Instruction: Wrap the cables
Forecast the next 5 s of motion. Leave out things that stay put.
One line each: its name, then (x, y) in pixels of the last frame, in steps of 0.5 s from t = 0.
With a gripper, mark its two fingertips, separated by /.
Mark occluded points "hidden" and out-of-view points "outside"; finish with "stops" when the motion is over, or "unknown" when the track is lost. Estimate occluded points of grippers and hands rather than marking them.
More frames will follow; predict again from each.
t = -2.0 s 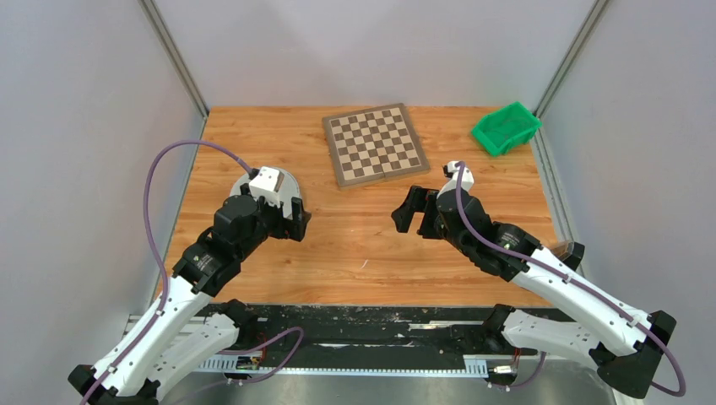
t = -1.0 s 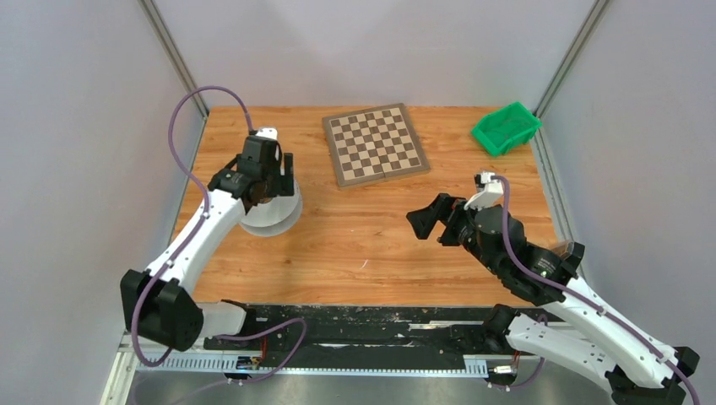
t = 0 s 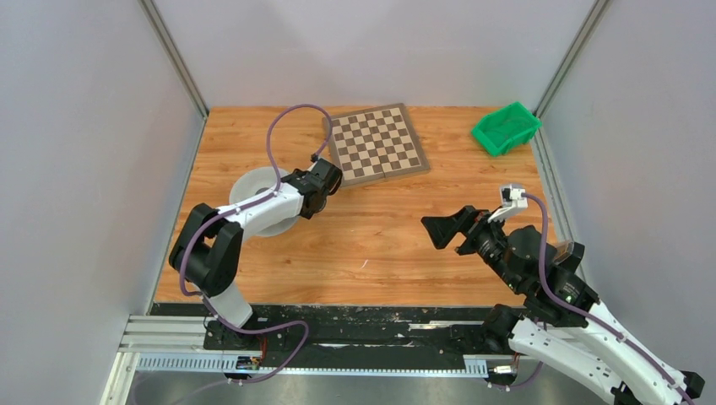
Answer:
grey-white cable spool: (265, 201) (264, 201) (266, 200) (264, 194) (317, 195) (336, 221) (334, 224) (329, 225) (324, 223) stops
robot's left gripper: (280, 199)/(291, 205) (290, 200)/(301, 208) (285, 202)/(294, 209) (281, 189)/(281, 189) (309, 180)/(309, 180) (323, 199)/(327, 201) (318, 208)/(327, 212) (315, 219)/(315, 219) (305, 218)/(305, 218) stops
robot's right gripper: (423, 219)/(450, 218) (424, 220)/(452, 219) (432, 221)/(457, 219) (440, 222)/(464, 221) (446, 220)/(469, 222) (427, 227)/(454, 229) (434, 224)/(462, 228) (424, 188)/(461, 189) (480, 136)/(502, 144) (508, 106)/(519, 118) (515, 112)/(522, 124)

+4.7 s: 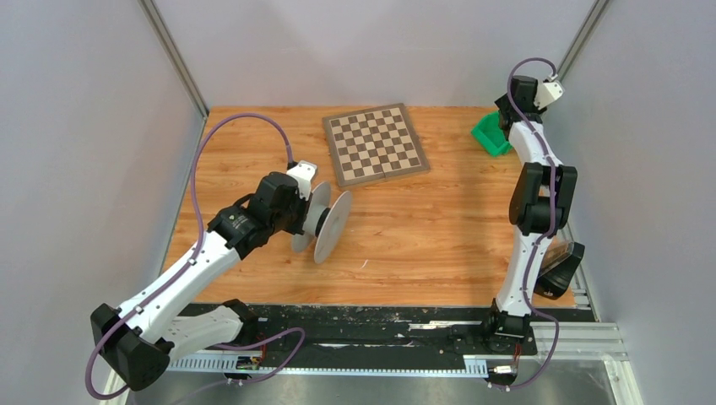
grey-white cable spool: (321, 222) (323, 224) (324, 224) (321, 224) (326, 224) (339, 223) (347, 228) (349, 232) (348, 235) stops
thin red wire: hidden hidden hidden hidden hidden (492, 78) (457, 157) (445, 197) (444, 198) (441, 197) (433, 195)
robot's left gripper: (305, 217)/(305, 217) (306, 218)/(306, 218) (307, 217)/(307, 217) (305, 216)/(305, 216) (307, 214)/(307, 214) (323, 209)/(323, 209) (336, 213)/(337, 213) (340, 213)/(346, 215) (343, 207)/(349, 208) (344, 207)/(349, 208) (341, 196)/(359, 204)
robot's right gripper: (511, 103)/(520, 115) (514, 116)/(520, 128) (519, 115)/(520, 117) (524, 99)/(524, 99) (548, 39)/(548, 40) (520, 42)/(521, 43) (434, 141)/(435, 141) (429, 153)/(429, 153) (420, 156)/(420, 156) (418, 154)/(419, 154) (412, 144)/(413, 144)

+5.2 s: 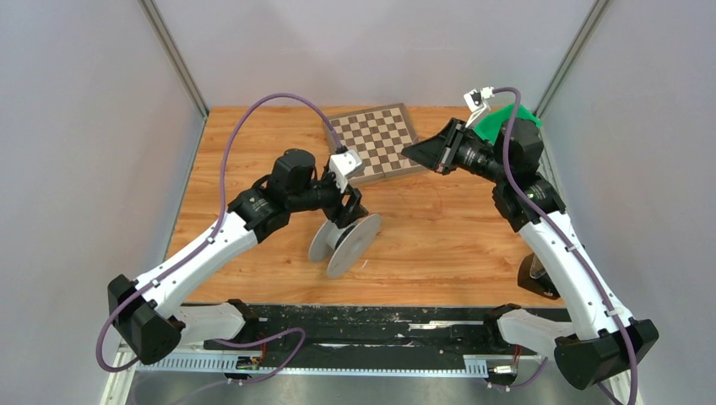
grey-white cable spool: (345, 241) (341, 245) (332, 252) (324, 259) (315, 269) (311, 271) (341, 229) (347, 226) (355, 225) (363, 226) (370, 226)
thin red wire: (426, 195) (412, 196) (392, 208) (367, 220) (341, 223) (328, 230) (342, 211) (347, 211) (355, 207) (360, 206) (366, 199)
robot's left gripper: (355, 193)/(367, 213) (365, 190)/(371, 215) (364, 204)/(364, 204) (332, 186)/(332, 186) (319, 182)/(319, 182) (314, 188)/(314, 188) (322, 196)/(322, 196) (328, 200)/(328, 200) (335, 204)/(335, 204) (344, 202)/(344, 202) (346, 188)/(350, 201)
robot's right gripper: (403, 150)/(404, 150) (397, 157)/(397, 157) (399, 160)/(401, 160) (361, 218)/(366, 199) (339, 252)/(333, 228) (327, 264)/(326, 260) (358, 225)/(358, 224) (364, 228)/(363, 221) (372, 210)/(370, 194) (358, 205)/(358, 187) (370, 184)/(371, 184)

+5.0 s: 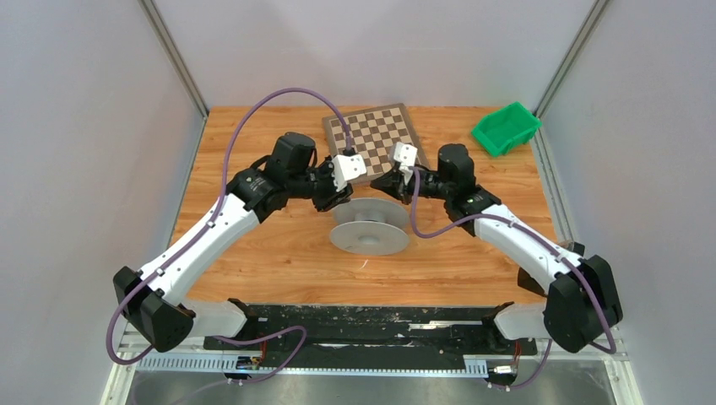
grey-white cable spool: (370, 226) (373, 226) (374, 226) (376, 227) (378, 227) (374, 227) (371, 228) (369, 230) (348, 218) (338, 213) (341, 259)
thin red wire: (366, 199) (372, 200) (377, 205) (377, 206) (377, 208) (377, 209) (377, 210) (379, 213) (383, 227) (381, 228) (374, 247)
robot's left gripper: (346, 188)/(350, 201) (344, 181)/(350, 196) (351, 205)/(352, 216) (355, 208)/(356, 218) (362, 204)/(364, 213) (365, 206)/(366, 211) (363, 211)/(364, 212) (363, 212)/(363, 212) (337, 206)/(337, 206) (321, 197)/(321, 197) (320, 238)/(320, 238)
robot's right gripper: (370, 184)/(370, 184) (383, 191)/(383, 190) (390, 196)/(390, 195) (385, 195)/(385, 194) (384, 199)/(384, 199) (384, 202)/(385, 201) (385, 205)/(385, 204) (385, 207)/(386, 205) (396, 196)/(405, 187) (413, 198)/(424, 192) (410, 229)/(420, 216)

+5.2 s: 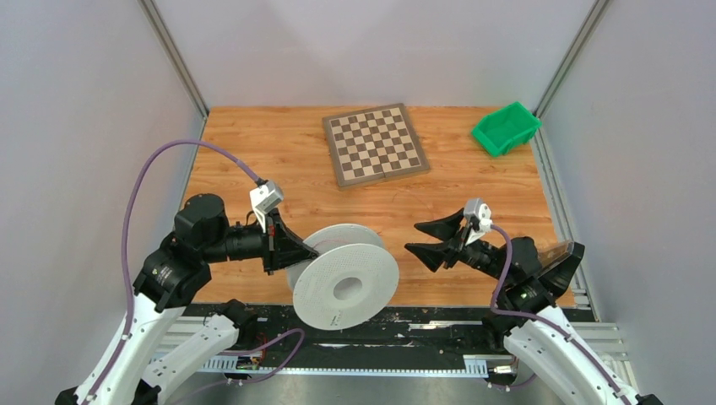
grey-white cable spool: (342, 275) (350, 264) (352, 251) (347, 244) (340, 235) (326, 253) (333, 236) (339, 220) (336, 211) (316, 189) (304, 191)
thin red wire: (371, 253) (363, 247) (349, 229) (341, 215) (338, 205) (379, 227) (366, 234) (354, 242) (362, 259) (374, 251) (356, 253)
robot's left gripper: (319, 253)/(319, 253) (323, 242)/(323, 242) (322, 230)/(322, 230) (320, 229)/(320, 229) (309, 220)/(309, 220) (305, 239)/(305, 239) (302, 226)/(302, 226) (306, 207)/(306, 207) (301, 202)/(301, 202) (284, 184)/(284, 184) (271, 179)/(271, 179)
robot's right gripper: (405, 244)/(413, 226) (393, 269)/(396, 243) (384, 282)/(386, 251) (367, 275)/(368, 266) (396, 228)/(397, 227) (411, 220)/(412, 220) (400, 232)/(401, 232) (368, 267)/(368, 265) (352, 288)/(353, 283) (348, 302)/(348, 302) (323, 295)/(323, 295)

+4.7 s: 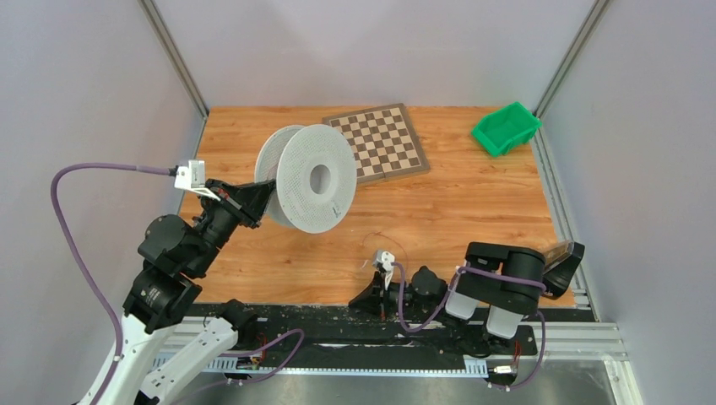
grey-white cable spool: (305, 179) (302, 198) (305, 220) (310, 245) (320, 255) (326, 245) (327, 229) (317, 207) (301, 193) (289, 185) (282, 185)
thin red wire: (379, 246) (341, 258) (311, 270) (325, 284) (358, 254) (393, 290) (380, 314) (381, 322) (381, 319) (379, 318) (367, 322)
robot's left gripper: (276, 179)/(276, 179) (274, 185)/(274, 185) (285, 211)/(285, 211) (296, 236)/(296, 236) (301, 242)/(301, 242) (291, 233)/(291, 233) (290, 219)/(290, 219) (281, 204)/(281, 204) (268, 193)/(268, 193) (259, 192)/(259, 192) (255, 193)/(255, 193)
robot's right gripper: (347, 304)/(347, 303) (320, 291)/(320, 290) (307, 267)/(307, 266) (317, 232)/(317, 231) (356, 227)/(357, 226) (370, 246)/(371, 245) (355, 278)/(355, 276) (345, 290)/(345, 288) (343, 310)/(343, 309) (345, 320)/(345, 319) (339, 334)/(340, 333)

